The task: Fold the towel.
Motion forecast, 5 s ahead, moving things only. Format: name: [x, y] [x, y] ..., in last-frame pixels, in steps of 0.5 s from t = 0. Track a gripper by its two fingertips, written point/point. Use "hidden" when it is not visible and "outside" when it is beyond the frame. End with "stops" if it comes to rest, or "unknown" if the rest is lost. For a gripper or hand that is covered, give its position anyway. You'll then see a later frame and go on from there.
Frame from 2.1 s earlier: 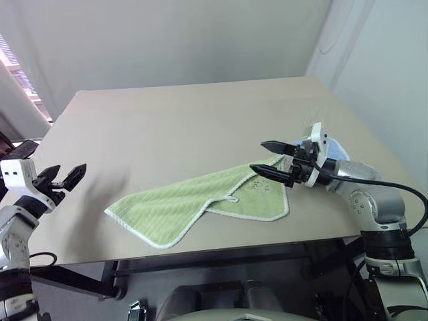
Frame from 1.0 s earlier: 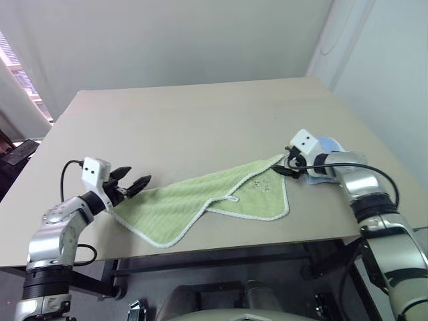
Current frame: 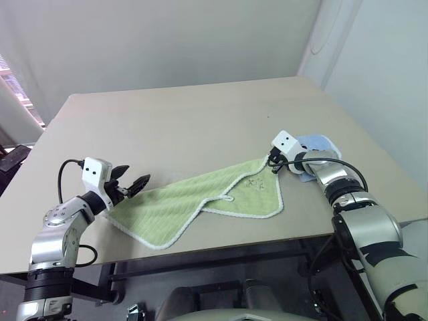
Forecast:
green towel: [195, 201] [200, 195] [198, 183] [195, 164] [195, 161] [195, 157] [196, 155] [198, 152] [185, 139] [192, 112] [190, 126]
left gripper: [129, 166]/[150, 175] [123, 184]/[140, 202] [156, 214]/[173, 230] [160, 207]/[177, 227] [167, 207]/[181, 225] [174, 212]/[185, 227] [173, 216]/[180, 225] [148, 205]/[151, 207] [104, 126]/[106, 129] [113, 91]/[115, 93] [109, 111]/[111, 113]
right gripper: [269, 158]/[269, 162] [270, 136]/[268, 138] [256, 102]/[254, 106] [249, 66]/[247, 71] [246, 61]/[244, 66] [244, 56]/[242, 62] [246, 55]/[244, 60] [257, 65]/[255, 69] [283, 81]/[282, 84] [288, 73]/[287, 76] [292, 98]/[290, 101]

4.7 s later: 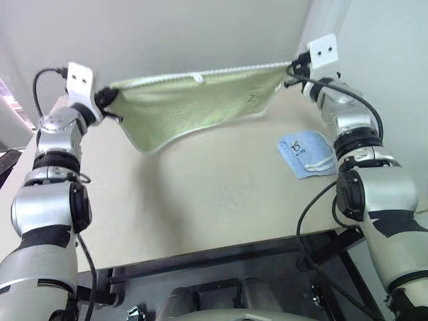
green towel: [191, 104] [189, 140] [186, 177] [186, 150] [188, 117] [194, 150] [199, 188] [199, 204] [193, 204] [191, 201] [190, 200]
left gripper: [116, 88]/[118, 91] [104, 125]/[107, 128] [92, 162]/[95, 165] [91, 123]/[93, 125] [101, 93]/[103, 95] [105, 138]/[108, 140] [104, 196]/[106, 198] [103, 217]/[105, 219] [108, 195]/[111, 197] [113, 189]/[115, 191] [102, 175]/[119, 183]
right gripper: [290, 65]/[289, 68] [293, 120]/[291, 124] [296, 175]/[293, 180] [299, 122]/[296, 126] [298, 91]/[295, 95] [300, 137]/[298, 140] [307, 188]/[304, 192] [308, 202]/[305, 206] [289, 179]/[286, 183] [276, 172]/[273, 175] [273, 161]/[262, 174]

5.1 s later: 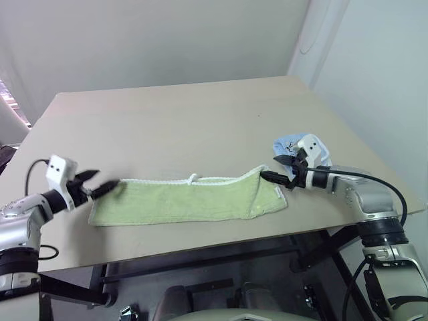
green towel: [190, 200] [189, 200] [185, 200] [184, 201] [189, 201] [204, 202] [216, 200] [206, 199] [198, 195] [209, 198] [215, 201]
left gripper: [99, 171]/[120, 181] [121, 154]/[142, 166] [158, 185]/[172, 206] [164, 188]/[177, 210] [165, 185]/[178, 207] [164, 183]/[179, 204] [160, 181]/[176, 200] [158, 181]/[174, 199] [155, 181]/[171, 199] [156, 181]/[172, 200] [160, 181]/[175, 200]
right gripper: [273, 158]/[260, 174] [288, 155]/[293, 163] [290, 186]/[295, 198] [271, 196]/[276, 208] [276, 193]/[280, 200] [294, 193]/[298, 197] [305, 184]/[308, 188] [265, 183]/[267, 185] [242, 154]/[245, 156] [277, 172]/[281, 175] [297, 205]/[300, 209]

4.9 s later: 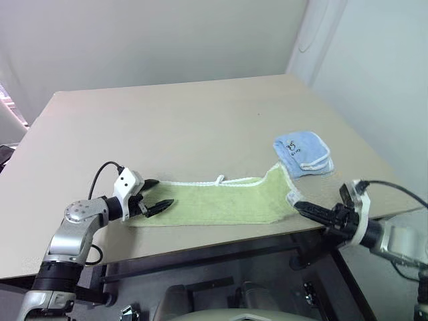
green towel: [214, 201] [219, 203] [216, 201] [205, 200] [198, 202] stops
right gripper: [294, 205]/[296, 208] [312, 208]/[314, 212] [305, 188]/[307, 192] [246, 184]/[248, 187] [206, 195]/[207, 197] [209, 187]/[206, 196] [221, 180]/[218, 204] [222, 175]/[220, 206] [224, 173]/[225, 204] [230, 174]/[232, 204] [226, 167]/[227, 196]

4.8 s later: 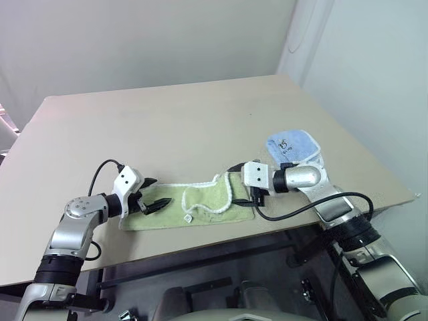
green towel: [195, 203] [194, 203] [193, 203] [193, 203] [191, 204] [188, 204] [185, 205] [185, 205] [187, 205] [191, 205] [191, 204]
left gripper: [157, 180]/[172, 199] [162, 168]/[176, 184] [166, 156]/[179, 170] [199, 182]/[203, 186] [207, 195]/[210, 198] [177, 185]/[185, 192] [131, 198]/[138, 204] [119, 225]/[112, 233] [130, 217]/[120, 231] [139, 214]/[129, 231] [142, 216]/[136, 226]
right gripper: [227, 171]/[230, 202] [226, 162]/[223, 186] [225, 154]/[217, 171] [227, 176]/[225, 181] [225, 188]/[225, 191] [219, 179]/[218, 182] [206, 178]/[204, 181] [196, 181]/[195, 184] [197, 178]/[196, 180] [200, 174]/[199, 177] [202, 174]/[201, 176]

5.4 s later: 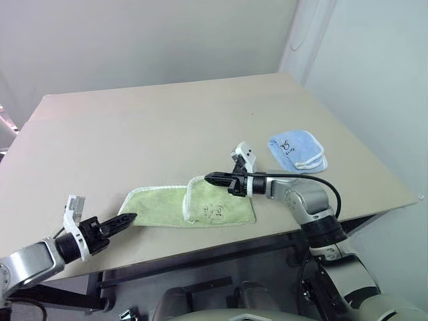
green towel: [191, 203] [196, 197] [210, 196] [216, 198] [219, 199] [219, 199] [219, 199] [218, 199] [218, 199] [217, 199] [222, 199]
left gripper: [137, 215]/[134, 219] [150, 186]/[147, 189] [193, 188]/[191, 190] [221, 204]/[219, 206] [222, 194]/[226, 204] [205, 161]/[213, 177] [210, 183]/[212, 189] [206, 198]/[206, 200] [194, 199]/[191, 201] [191, 200]/[186, 204] [208, 197]/[200, 204]
right gripper: [205, 176]/[204, 179] [233, 175]/[232, 177] [259, 188]/[259, 190] [272, 193]/[271, 195] [274, 186]/[272, 188] [262, 167]/[261, 170] [233, 182]/[232, 184] [223, 197]/[220, 201] [228, 190]/[220, 198] [231, 185]/[221, 196] [239, 179]/[227, 186]

